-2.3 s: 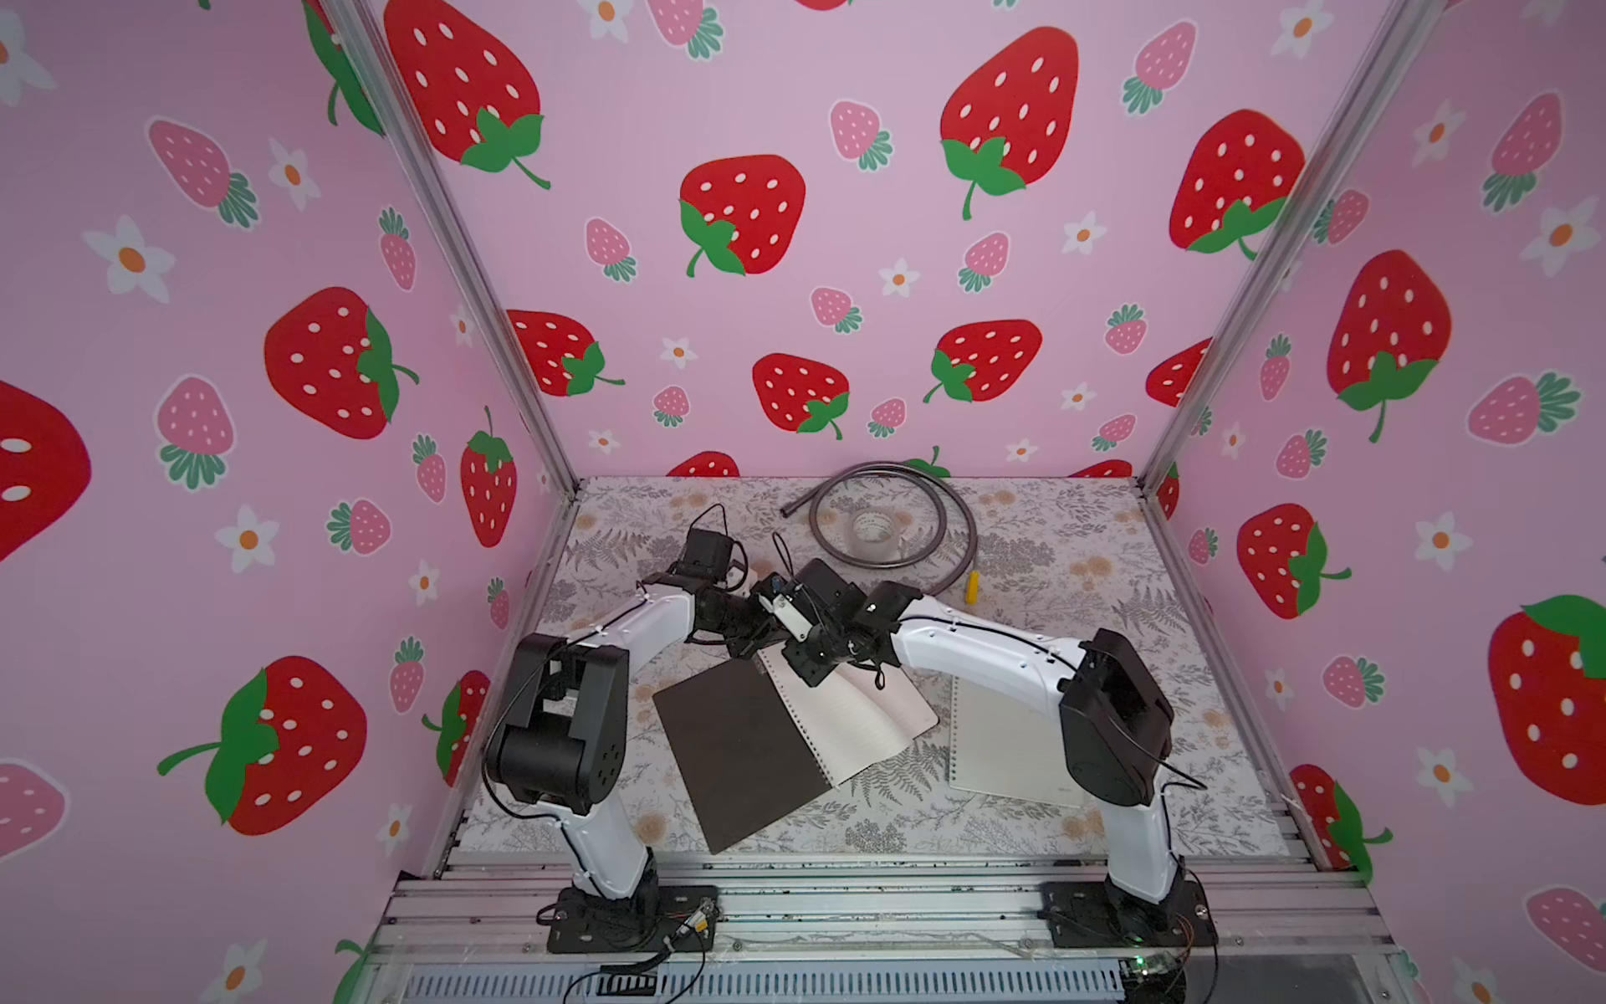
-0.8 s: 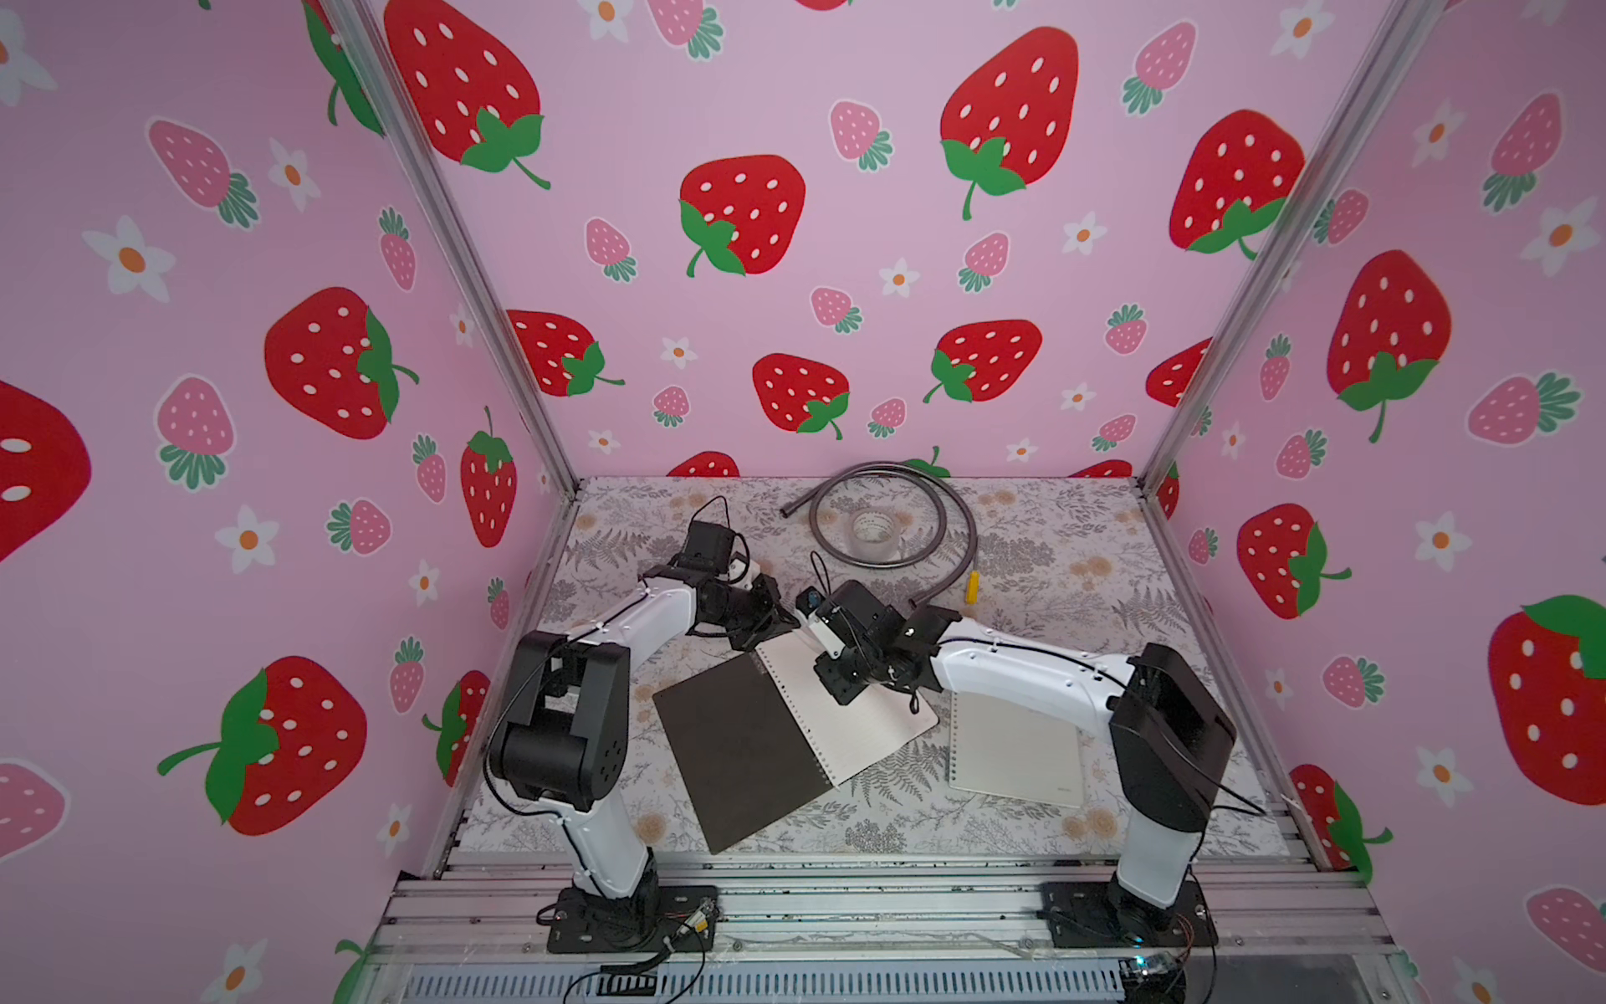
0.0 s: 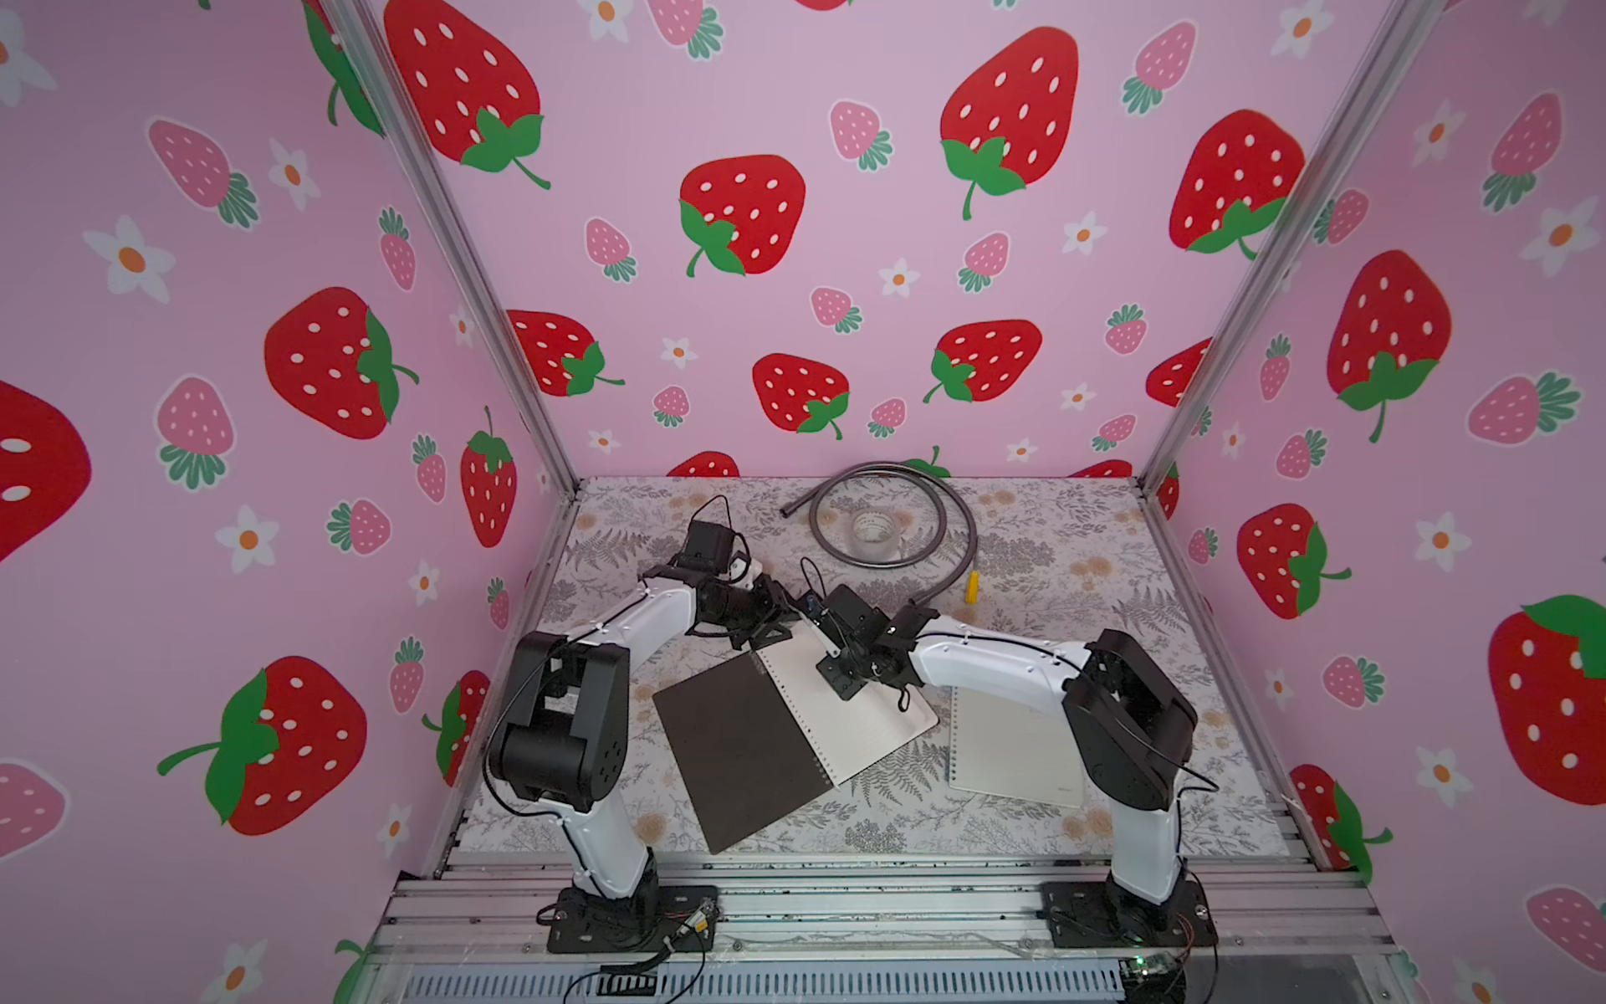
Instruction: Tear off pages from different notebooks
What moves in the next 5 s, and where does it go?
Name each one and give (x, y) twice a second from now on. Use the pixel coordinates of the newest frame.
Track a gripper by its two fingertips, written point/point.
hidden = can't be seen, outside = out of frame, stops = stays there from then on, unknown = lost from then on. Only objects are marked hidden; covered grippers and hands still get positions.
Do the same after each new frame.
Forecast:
spiral notebook with dark cover: (793, 723) (793, 723) (793, 723) (793, 723) (794, 724) (795, 725) (804, 727) (823, 730) (856, 727) stops
white notebook page: (846, 695) (845, 686) (843, 680) (843, 680) (835, 685) (826, 698) (840, 698) (855, 676) (890, 675) (945, 712) (998, 695)
robot's left gripper: (793, 632)/(810, 614) (752, 604)/(774, 569) (795, 581)/(804, 565) (823, 621)/(825, 619) (819, 657)/(820, 657) (819, 658)/(820, 657) (820, 658)/(821, 658) (819, 660)/(820, 660) (827, 663)/(828, 663) (879, 680)/(880, 679) (877, 684)/(878, 684)
robot's right gripper: (851, 660)/(851, 660) (847, 666)/(847, 666) (828, 687)/(828, 687) (823, 676)/(823, 676) (820, 685)/(820, 685) (826, 700)/(826, 700) (871, 703)/(871, 703) (986, 670)/(986, 670) (1026, 688)/(1026, 688) (979, 679)/(979, 679) (1060, 660)/(1060, 660)

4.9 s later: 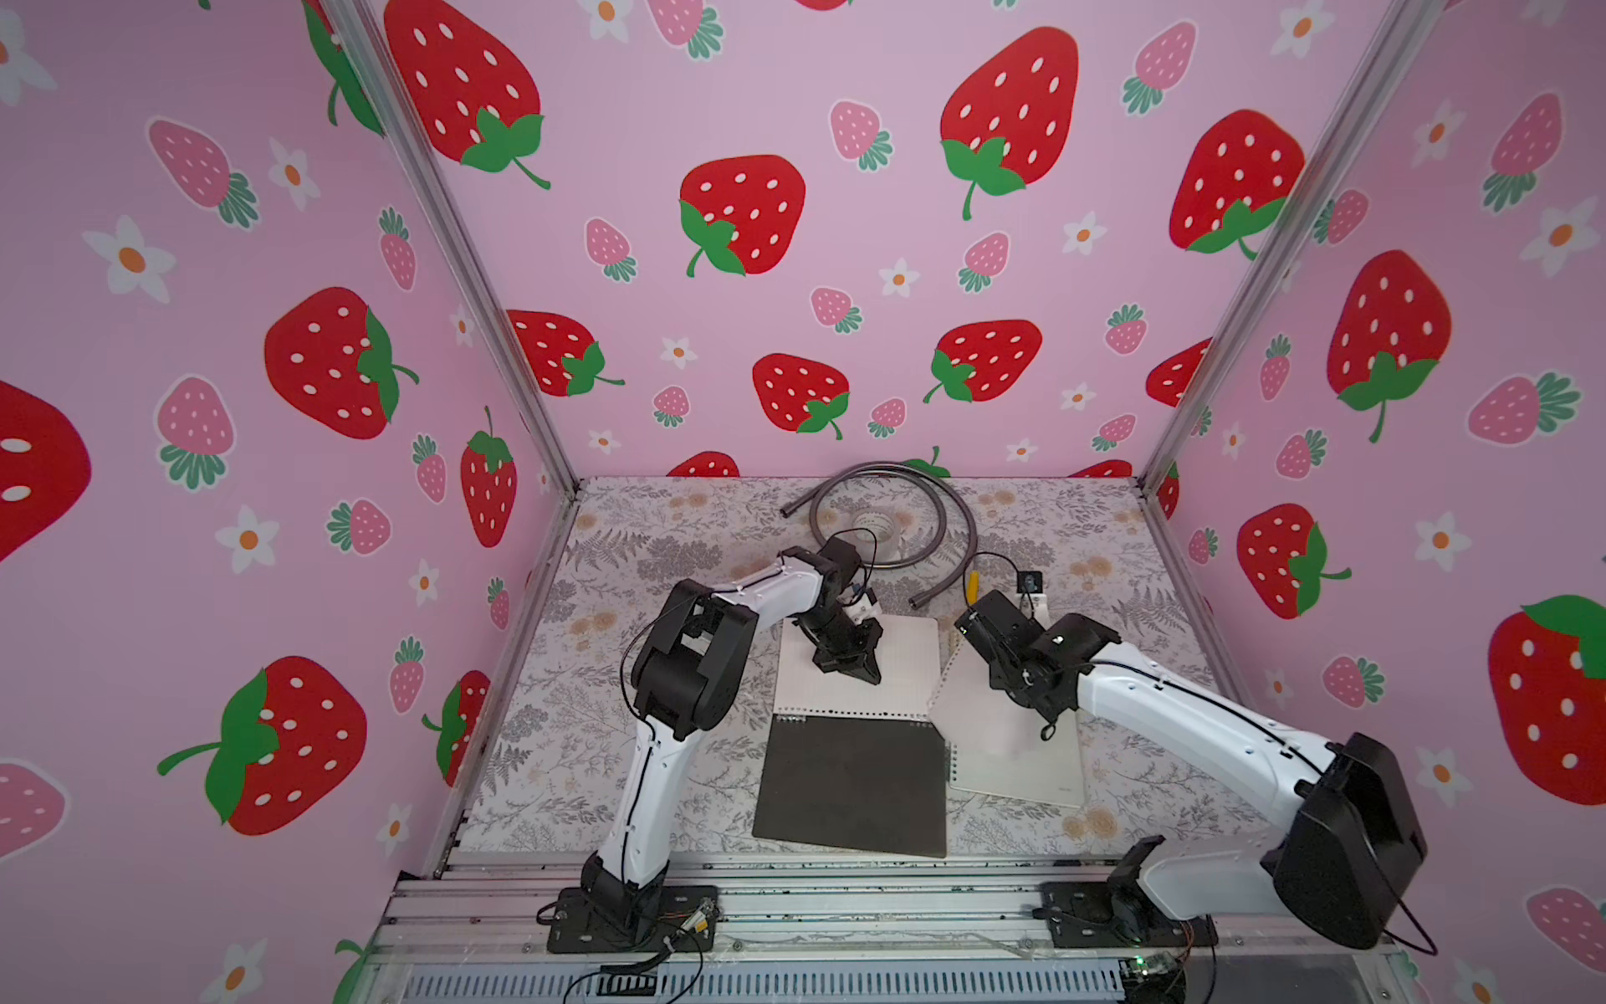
white notebook page: (984, 695) (1039, 695) (1016, 628) (855, 538) (741, 544) (668, 581) (637, 605) stops
robot's left gripper: (877, 684)/(878, 684) (876, 683)/(877, 683) (859, 625)/(865, 625) (690, 616)/(705, 609) (677, 619)/(690, 611) (679, 624)/(692, 617) (710, 640)/(722, 635) (751, 650)/(763, 646) (751, 648)/(763, 644) (743, 638)/(755, 634) (729, 642)/(742, 639)
robot's right gripper: (1049, 657)/(1049, 657) (1117, 664)/(1117, 664) (1058, 582)/(1058, 582) (842, 519)/(842, 519) (735, 511)/(735, 511) (747, 549)/(778, 557) (812, 505)/(848, 504) (958, 677)/(958, 677) (982, 823)/(982, 823) (961, 857)/(961, 857) (915, 816)/(915, 816)

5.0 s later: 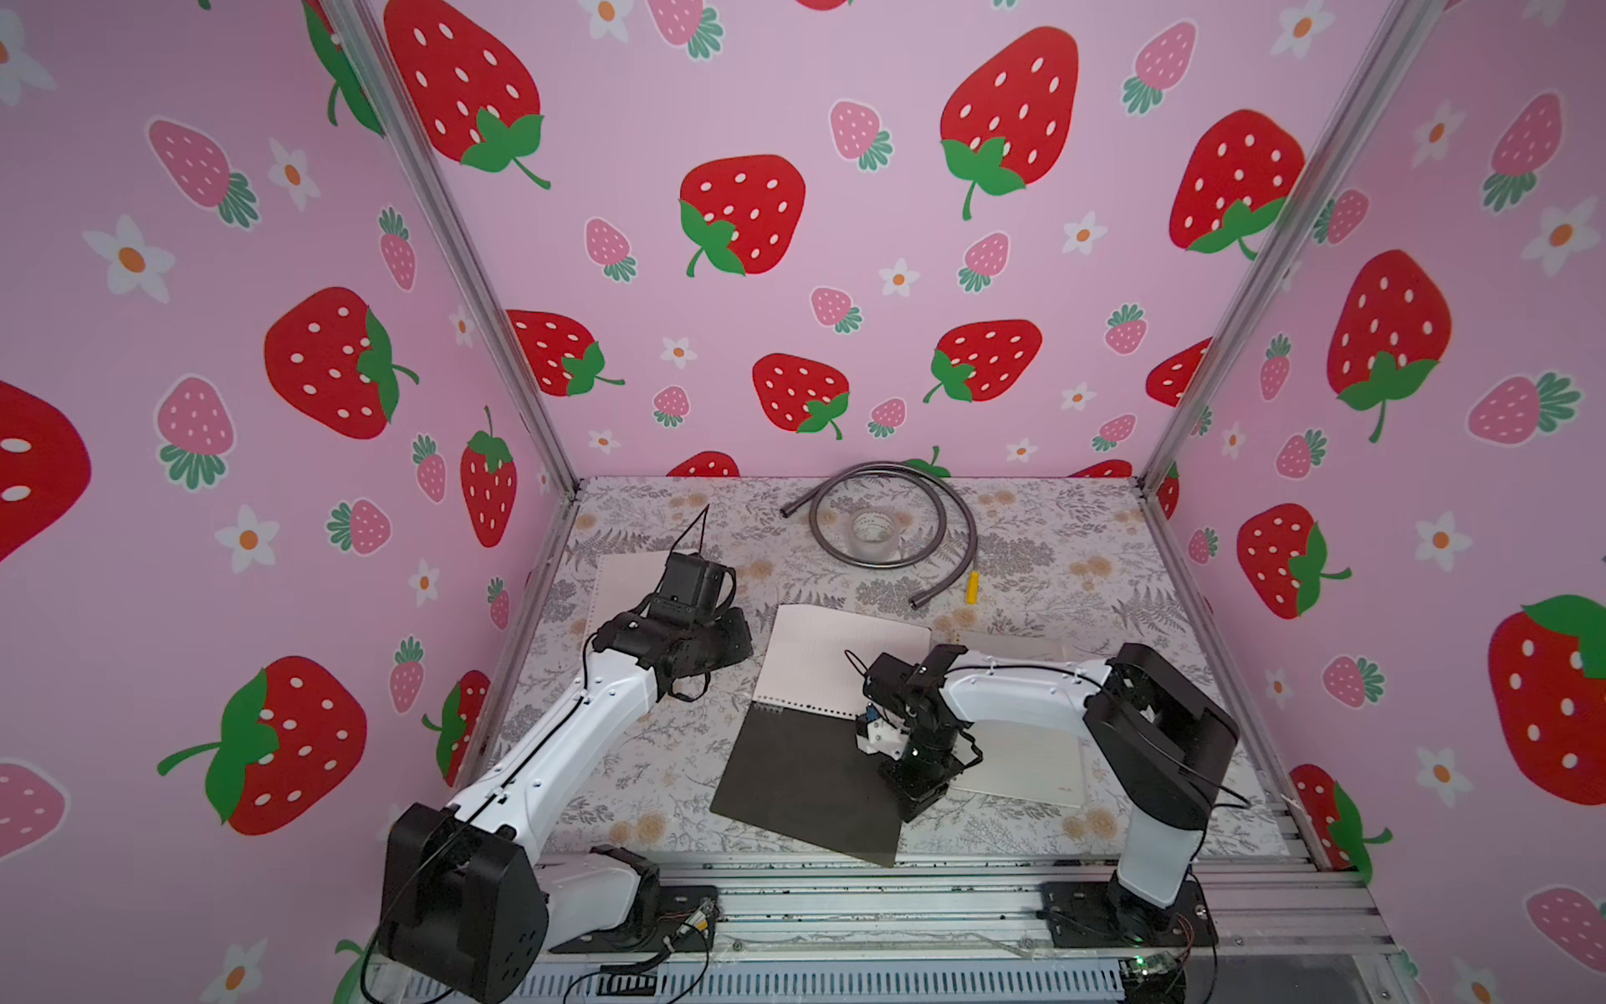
spiral notebook with dark cover: (826, 728) (763, 646) (755, 625) (755, 627) (768, 638) (758, 685) (763, 700) (763, 700) (765, 698) (771, 692) (777, 686)
robot's left gripper: (729, 642)/(742, 639) (717, 645)/(731, 641) (719, 658)/(733, 655) (700, 651)/(714, 646) (711, 638)/(725, 633) (710, 635)/(723, 630) (668, 668)/(687, 657) (622, 737)/(662, 702) (636, 757)/(670, 723) (671, 726)/(696, 695) (706, 700)/(728, 672)
robot's right gripper: (915, 816)/(915, 816) (812, 705)/(812, 705) (845, 597)/(845, 597) (799, 591)/(799, 591) (827, 616)/(827, 616) (827, 677)/(827, 677) (825, 674)/(825, 674) (809, 681)/(809, 681) (847, 656)/(847, 656) stops

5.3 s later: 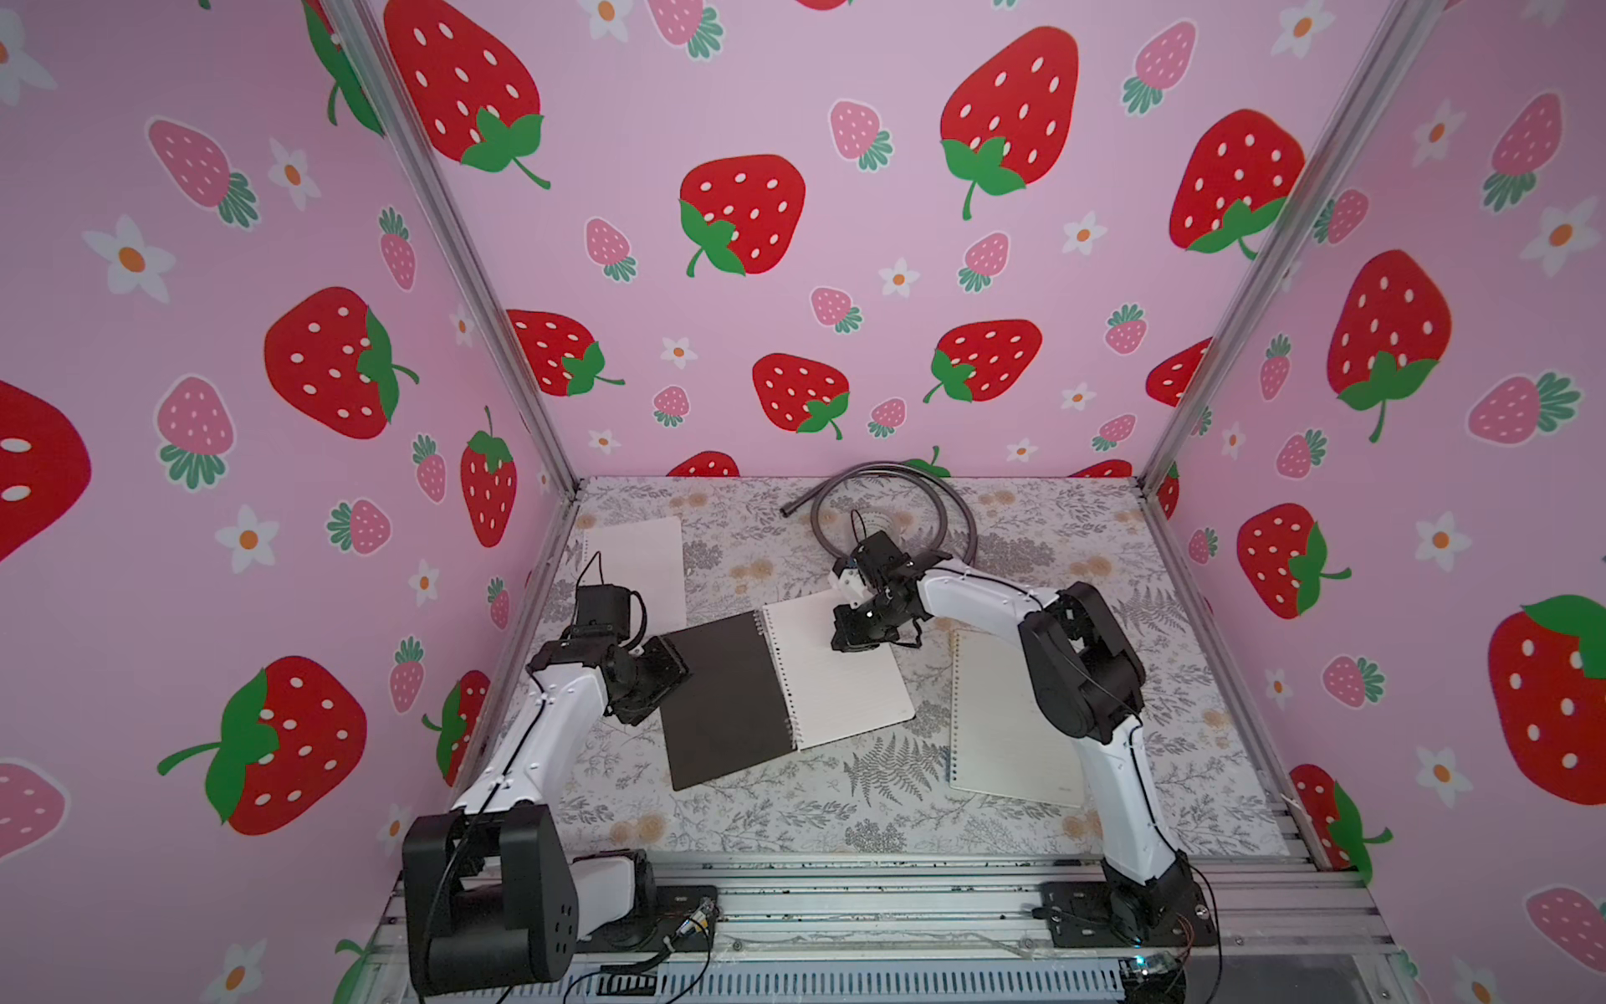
robot's left gripper: (660, 700)/(692, 671) (657, 748)/(691, 718) (698, 695)/(725, 674) (794, 664)/(807, 655) stops
robot's right gripper: (846, 658)/(846, 658) (864, 658)/(868, 657) (891, 629)/(921, 630) (870, 636)/(898, 640) (858, 636)/(880, 640) (820, 652)/(836, 657) (876, 633)/(912, 635) (877, 678)/(912, 688) (846, 649)/(874, 667) (820, 625)/(842, 644) (833, 593)/(864, 602)

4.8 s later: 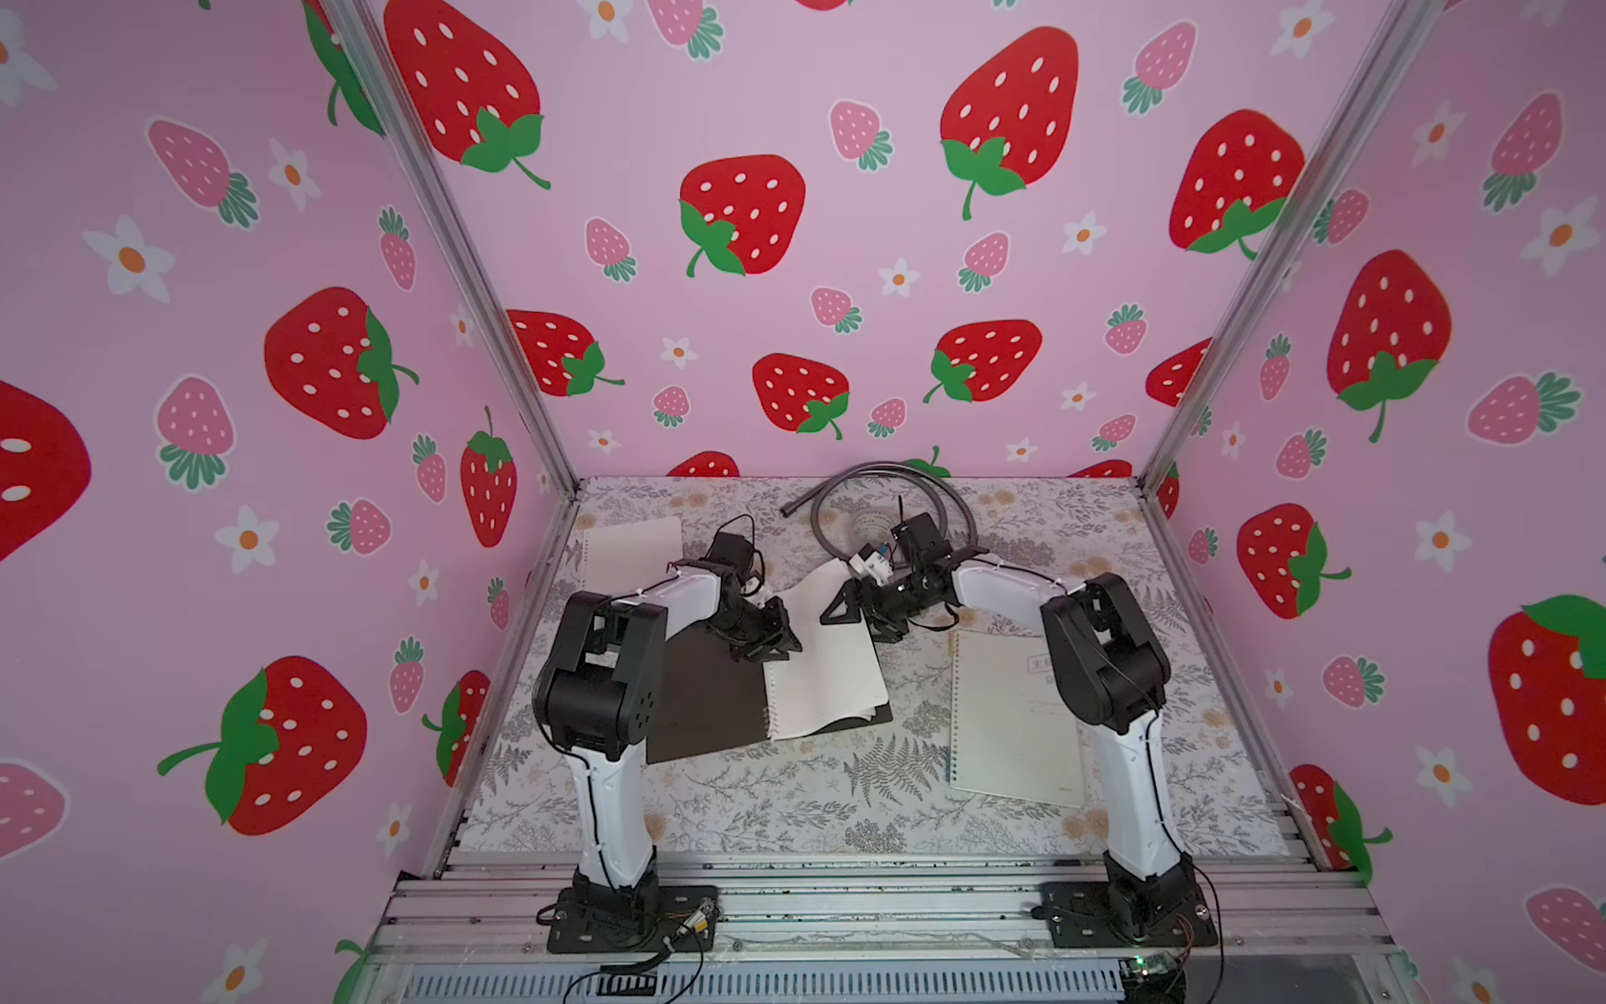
spiral notebook with dark cover: (765, 673) (770, 671) (770, 673) (778, 672) (791, 665) (803, 655) (793, 653) stops
robot's left gripper: (790, 657)/(802, 650) (784, 655)/(798, 648) (653, 666)/(670, 645) (628, 735)/(652, 708) (667, 745)/(694, 712) (721, 717)/(743, 687) (758, 685)/(780, 660) (730, 651)/(754, 626) (649, 639)/(675, 607) (664, 640)/(696, 615) (679, 634)/(717, 610)
robot's right gripper: (820, 620)/(845, 636) (846, 590)/(881, 591) (787, 666)/(793, 663) (834, 662)/(840, 661) stops

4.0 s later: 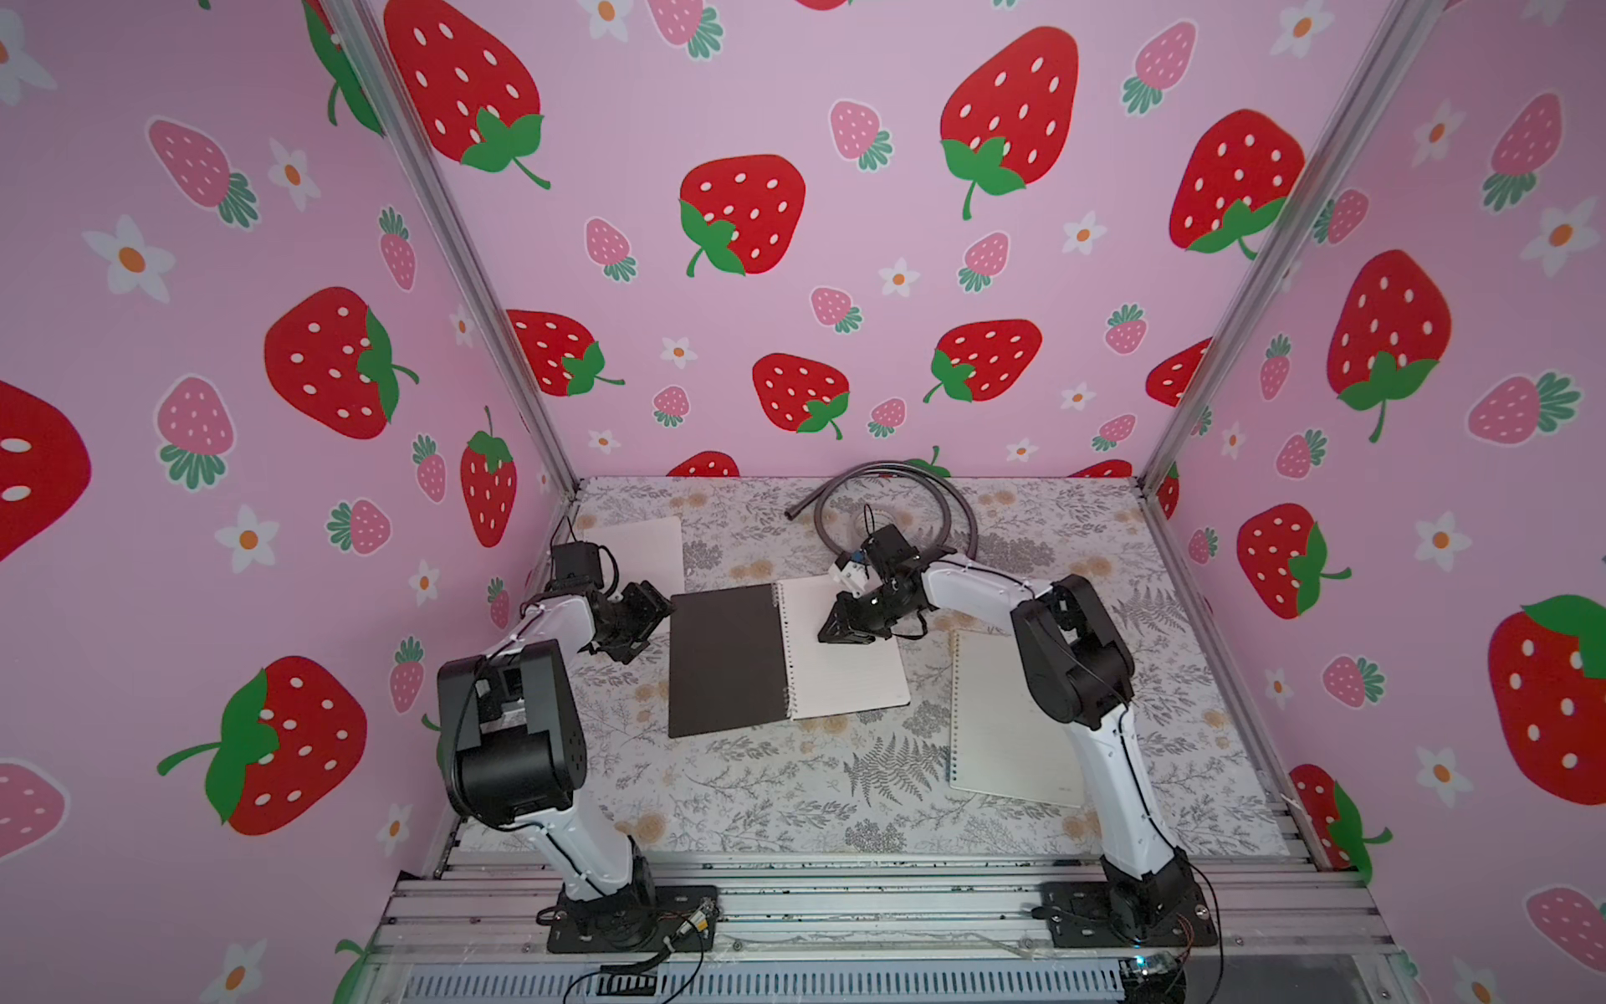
robot's left gripper: (649, 639)/(675, 607) (664, 640)/(696, 615) (679, 634)/(717, 610) (654, 643)/(693, 620) (697, 659)/(732, 627) (738, 537)/(769, 509) (770, 563)/(801, 540) (783, 619)/(816, 597) (787, 646)/(823, 626) (775, 608)/(807, 588) (767, 620)/(798, 599)
robot's right gripper: (830, 652)/(836, 653) (830, 653)/(836, 653) (829, 653)/(835, 653) (829, 653)/(835, 654) (832, 663)/(839, 662) (883, 732)/(892, 730) (897, 739)/(907, 737) (887, 646)/(899, 645) (896, 636)/(917, 636) (866, 684)/(897, 687) (838, 683)/(861, 689)

